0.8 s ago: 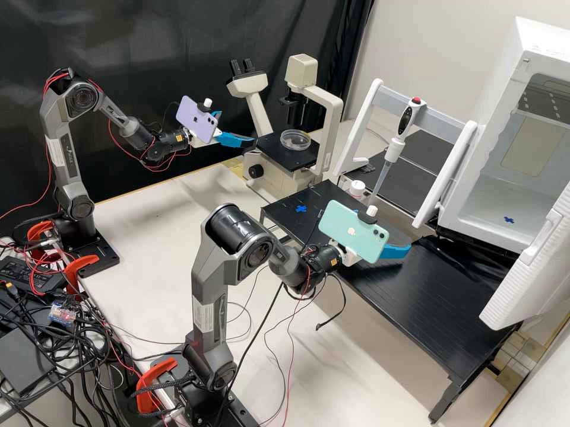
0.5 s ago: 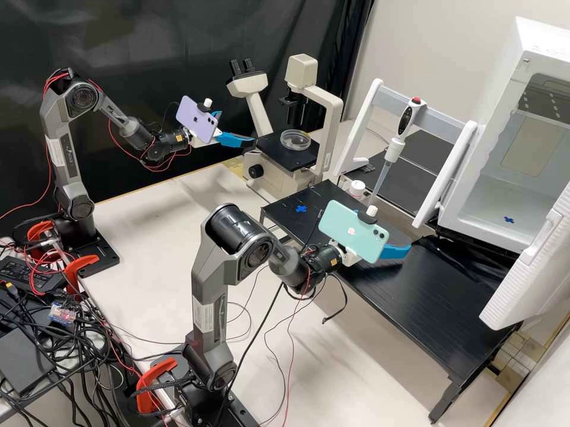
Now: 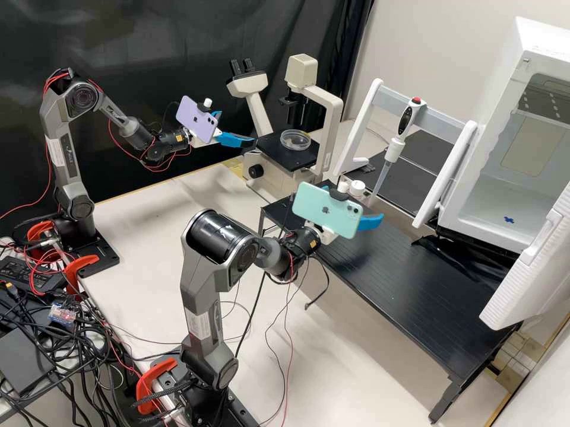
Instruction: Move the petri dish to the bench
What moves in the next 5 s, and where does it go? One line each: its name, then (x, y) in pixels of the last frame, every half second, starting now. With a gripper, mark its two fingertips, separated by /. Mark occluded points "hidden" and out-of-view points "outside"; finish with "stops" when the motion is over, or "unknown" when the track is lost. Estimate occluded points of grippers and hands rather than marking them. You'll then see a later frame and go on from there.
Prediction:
clear round petri dish: (295, 140) (295, 140) (295, 140) (295, 140) (295, 140) (295, 140) (295, 140) (295, 140) (295, 142) hidden (301, 165)
robot's right gripper: (383, 219)/(329, 190) (327, 151)/(270, 143) (310, 136)/(256, 132) (318, 135)/(268, 123) (319, 147)/(272, 134) (303, 153)/(281, 145) (301, 153)/(279, 146) (298, 155)/(277, 149) (302, 157)/(280, 151) (302, 156)/(278, 150) (308, 152)/(281, 145)

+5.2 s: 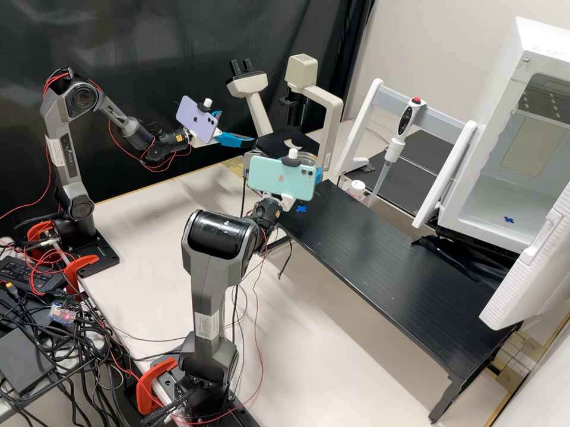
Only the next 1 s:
clear round petri dish: (301, 165) (301, 187) (297, 202)
robot's right gripper: (316, 168)/(289, 160) (315, 193)/(287, 186) (311, 208)/(284, 201)

